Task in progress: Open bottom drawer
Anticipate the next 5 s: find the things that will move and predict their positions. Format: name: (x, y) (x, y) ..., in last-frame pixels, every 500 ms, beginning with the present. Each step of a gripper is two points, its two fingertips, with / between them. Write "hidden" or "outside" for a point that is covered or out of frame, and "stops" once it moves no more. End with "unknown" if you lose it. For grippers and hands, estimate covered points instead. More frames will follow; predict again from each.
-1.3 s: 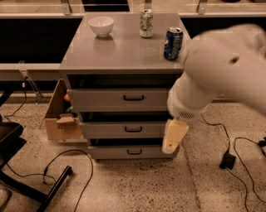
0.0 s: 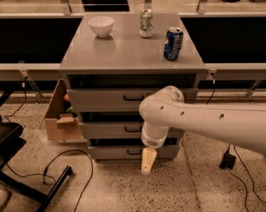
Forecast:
robot gripper with yellow fingers: (145, 173)/(148, 135) (151, 176)/(154, 143) (158, 178)/(160, 151) (156, 175)/(158, 151) (157, 176)/(158, 152) (158, 176)/(159, 154) (160, 171)/(160, 152) (159, 168)/(159, 153) (158, 166)/(158, 155) (158, 163)/(158, 156) (162, 159)/(162, 156)

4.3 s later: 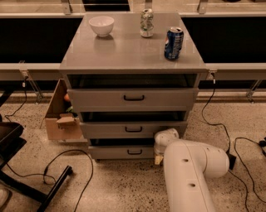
grey drawer with black handle: (134, 149) (134, 151) (134, 155) (135, 157) (134, 156) (134, 156) (134, 156) (134, 158) stops
robot gripper with yellow fingers: (157, 164)/(158, 156) (160, 160)/(160, 156) (165, 163)/(164, 158) (167, 168)/(166, 160) (167, 173)/(166, 158) (167, 178)/(166, 158) (166, 183)/(167, 165) (167, 183)/(167, 169) (167, 186)/(167, 170) (167, 190)/(167, 170) (167, 188)/(167, 173)

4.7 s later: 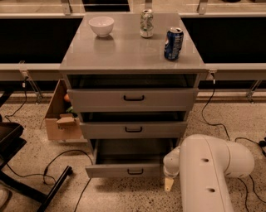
grey drawer with black handle: (134, 159) (135, 160) (135, 162) (135, 164) (135, 164) (135, 164) (135, 165) (135, 167) stops
robot gripper with yellow fingers: (167, 191)/(167, 169) (168, 187)/(168, 175) (169, 184)/(169, 177) (170, 184)/(170, 177) (168, 191)/(169, 176) (167, 198)/(168, 177) (165, 205)/(166, 185) (165, 197)/(166, 188) (166, 193)/(166, 189) (166, 201)/(166, 187) (165, 209)/(166, 185)

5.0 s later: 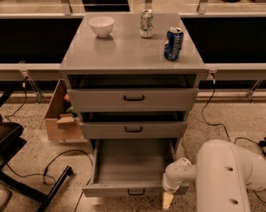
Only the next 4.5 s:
robot gripper with yellow fingers: (165, 209)/(166, 185) (165, 205)/(166, 190) (165, 200)/(166, 194) (166, 198)/(166, 195) (166, 199)/(166, 194) (166, 203)/(166, 193) (166, 210)/(167, 190) (177, 204)/(178, 178) (194, 188)/(195, 160) (206, 177)/(207, 149)

